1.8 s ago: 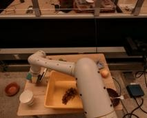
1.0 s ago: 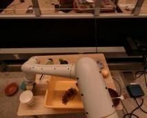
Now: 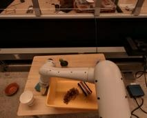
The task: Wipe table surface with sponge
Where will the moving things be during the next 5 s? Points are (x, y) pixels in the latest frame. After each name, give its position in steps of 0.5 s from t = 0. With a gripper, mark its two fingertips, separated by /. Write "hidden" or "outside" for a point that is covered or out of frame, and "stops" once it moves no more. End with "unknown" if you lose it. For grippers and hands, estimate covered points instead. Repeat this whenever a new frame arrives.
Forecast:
teal sponge: (41, 89) (40, 83) (36, 79) (31, 82) (32, 86) (36, 84) (41, 81) (39, 81) (32, 83) (27, 86) (32, 89)
robot's right gripper: (41, 91)/(42, 86) (43, 82)/(43, 78) (37, 80)/(37, 76) (31, 83)/(31, 79) (32, 91)/(32, 86) (41, 91)/(42, 87) (44, 84)/(44, 80) (38, 80)/(39, 76) (29, 83)/(29, 78) (28, 89)/(27, 84) (32, 92)/(32, 87)

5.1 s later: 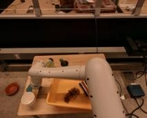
teal sponge: (33, 89) (41, 89) (39, 85) (35, 82) (29, 85) (30, 90) (37, 92) (41, 89) (42, 82) (37, 81) (31, 81)
robot's right gripper: (34, 92)/(34, 87) (41, 91)/(42, 86) (43, 84)/(44, 79) (35, 83)/(36, 78) (29, 87)/(29, 83) (30, 93)/(30, 89) (38, 95)/(38, 90) (42, 90)/(42, 85) (42, 84)/(43, 80) (38, 81)/(39, 77) (32, 83)/(32, 79)

